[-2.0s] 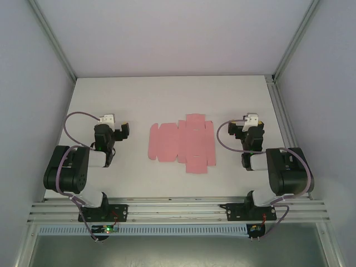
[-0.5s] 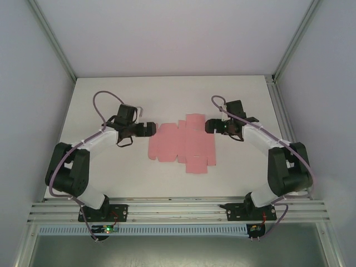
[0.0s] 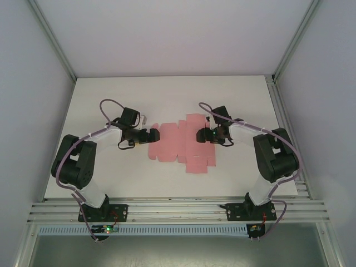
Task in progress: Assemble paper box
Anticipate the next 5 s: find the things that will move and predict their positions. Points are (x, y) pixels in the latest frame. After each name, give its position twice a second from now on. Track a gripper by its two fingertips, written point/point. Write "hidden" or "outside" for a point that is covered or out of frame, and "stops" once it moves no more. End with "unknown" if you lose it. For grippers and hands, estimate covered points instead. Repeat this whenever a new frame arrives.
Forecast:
pink paper box: (183, 143) (185, 140) (188, 136) (190, 130) (192, 132) (194, 133) (191, 134) (187, 121) (187, 111) (185, 112) (180, 118)
robot's left gripper: (142, 139)/(158, 137) (147, 140)/(160, 136) (160, 137)/(170, 133) (163, 123)/(169, 119) (173, 119)/(178, 116) (175, 124)/(181, 123) (171, 124)/(173, 124) (169, 118)/(169, 119) (161, 111)/(161, 111) (156, 110)/(157, 110) (142, 110)/(151, 110)
robot's right gripper: (199, 138)/(210, 138) (201, 133)/(212, 135) (201, 133)/(211, 134) (201, 131)/(211, 133) (201, 131)/(211, 133) (201, 131)/(211, 133) (202, 131)/(213, 133) (215, 128)/(230, 129) (213, 126)/(222, 122) (215, 123)/(217, 121) (209, 120)/(209, 120)

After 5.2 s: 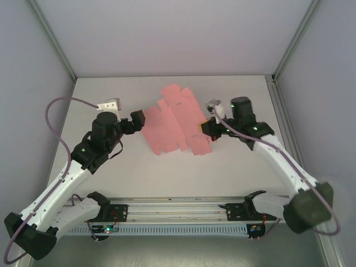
pink paper box: (177, 121) (184, 142) (178, 146) (176, 145) (173, 143) (171, 141) (171, 139) (170, 138) (170, 136) (172, 141) (174, 143)
robot's left gripper: (118, 114)/(138, 110) (125, 116)/(146, 112) (138, 112)/(156, 110) (138, 115)/(155, 112) (143, 123)/(159, 120) (146, 122)/(162, 119) (121, 131)/(139, 125) (133, 133)/(148, 127) (145, 129)/(160, 126) (142, 134)/(159, 133) (108, 126)/(126, 118)
robot's right gripper: (199, 125)/(199, 125) (197, 125)/(198, 124) (191, 122)/(191, 121) (188, 122)/(188, 121) (187, 119)/(187, 118) (186, 120)/(186, 120) (191, 120)/(192, 119) (189, 120)/(189, 119) (187, 120)/(188, 119) (190, 122)/(190, 121) (187, 125)/(187, 124)

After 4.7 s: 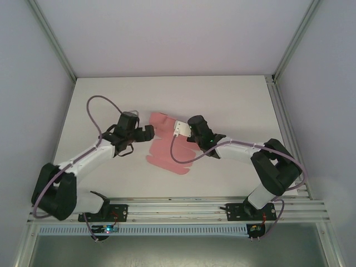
pink paper box: (174, 143) (175, 143) (176, 144) (177, 145) (177, 146) (177, 145) (177, 144) (175, 139) (171, 131) (166, 136) (166, 136)
robot's left gripper: (131, 131)/(149, 128) (121, 123)/(135, 118) (150, 127)/(159, 130) (155, 133)/(161, 136) (159, 130)/(165, 133) (159, 129)/(161, 130) (159, 128)/(160, 128) (153, 127)/(154, 127) (150, 115)/(151, 115) (147, 119)/(148, 119) (147, 123)/(148, 123)
robot's right gripper: (190, 122)/(190, 122) (186, 122)/(186, 122) (186, 123)/(186, 122) (185, 125)/(185, 124) (184, 126)/(184, 126) (185, 127)/(185, 127) (185, 127)/(185, 127) (187, 129)/(190, 117) (194, 123)/(209, 104) (190, 108)/(208, 93) (183, 120)/(198, 104)

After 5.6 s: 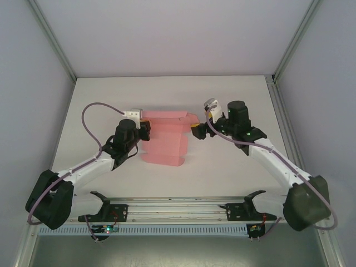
pink paper box: (166, 136) (170, 134) (165, 137) (165, 138) (164, 133) (163, 129) (161, 130) (162, 133) (162, 135) (161, 135) (161, 131)
robot's left gripper: (147, 120)/(147, 120) (151, 122)/(152, 122) (145, 122)/(146, 122) (147, 122)/(148, 122) (142, 120)/(143, 120) stops
robot's right gripper: (192, 124)/(205, 112) (186, 114)/(196, 108) (194, 110)/(208, 100) (176, 123)/(190, 110) (190, 109)/(210, 101) (192, 120)/(211, 113) (176, 116)/(194, 106) (204, 113)/(225, 104) (197, 109)/(205, 103) (174, 129)/(178, 122) (170, 120)/(175, 114)

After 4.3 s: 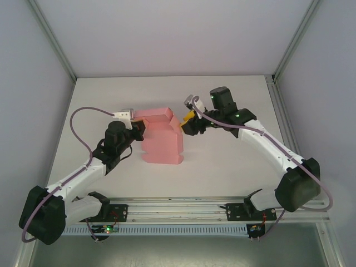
pink paper box: (161, 135) (160, 134) (162, 127) (170, 116) (171, 120) (171, 123) (171, 124) (173, 122) (174, 117) (164, 124) (146, 133)
robot's left gripper: (141, 119)/(142, 119) (141, 119)/(142, 119) (141, 118)/(142, 118) (145, 116)/(146, 115) (147, 117)/(147, 116) (144, 119)/(145, 118) (147, 119)/(147, 119) (151, 119)/(152, 119) (149, 115)/(150, 114) (140, 110)/(141, 110) (151, 111)/(151, 112)
robot's right gripper: (180, 125)/(184, 118) (171, 127)/(174, 122) (170, 111)/(174, 108) (179, 97)/(179, 97) (178, 94)/(180, 94) (181, 104)/(192, 98) (176, 106)/(185, 97) (180, 97)/(181, 96) (179, 88)/(180, 87) (173, 113)/(190, 98) (209, 115)/(228, 107)

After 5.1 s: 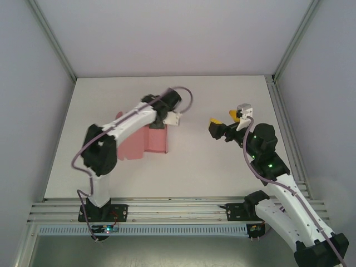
pink paper box: (141, 135) (164, 141) (165, 141) (165, 141) (165, 142) (168, 127) (170, 114) (170, 114) (171, 128) (169, 133) (167, 138)
robot's left gripper: (156, 117)/(156, 118) (187, 128)/(176, 144) (129, 90)/(149, 104) (138, 118)/(152, 123) (145, 124)/(151, 128) (151, 123)/(151, 124) (152, 99)/(152, 99) (156, 106)/(156, 106) (155, 118)/(157, 118) (143, 126)/(161, 128) (135, 122)/(154, 121)
robot's right gripper: (212, 118)/(230, 111) (219, 116)/(237, 114) (194, 116)/(206, 109) (184, 137)/(192, 130) (186, 132)/(189, 130) (187, 125)/(187, 125) (183, 97)/(183, 97) (183, 107)/(183, 107) (185, 124)/(185, 124) (184, 134)/(184, 134) (184, 137)/(184, 136)

